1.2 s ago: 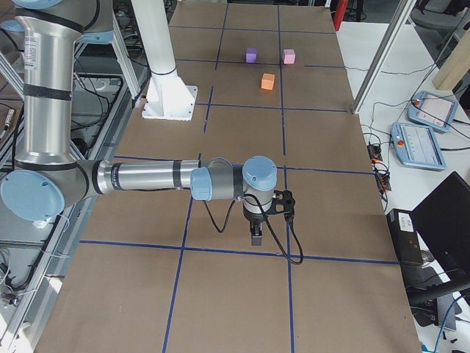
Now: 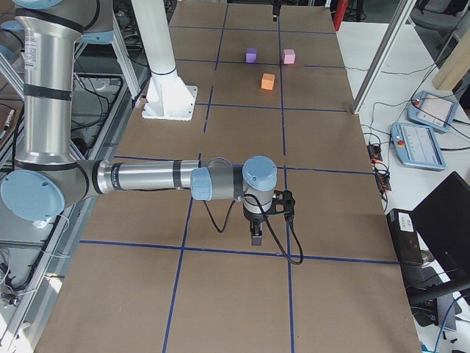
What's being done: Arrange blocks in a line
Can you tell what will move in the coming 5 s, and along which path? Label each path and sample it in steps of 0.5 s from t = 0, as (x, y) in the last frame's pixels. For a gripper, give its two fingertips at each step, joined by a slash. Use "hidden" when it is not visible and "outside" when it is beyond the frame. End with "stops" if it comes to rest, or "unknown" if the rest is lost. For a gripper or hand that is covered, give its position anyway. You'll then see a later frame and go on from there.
orange block: (268, 82) (268, 82) (268, 82) (268, 82) (268, 82) (269, 74) (270, 61) (269, 53) stops
right gripper: (275, 21)/(277, 16) (272, 46)/(273, 40) (270, 70)/(270, 64) (269, 78)/(269, 72) (268, 82)/(268, 76) (269, 77)/(269, 71) (269, 63)/(269, 58) (269, 55)/(269, 50) (270, 53)/(270, 47) (274, 38)/(273, 32) (277, 8)/(276, 4)

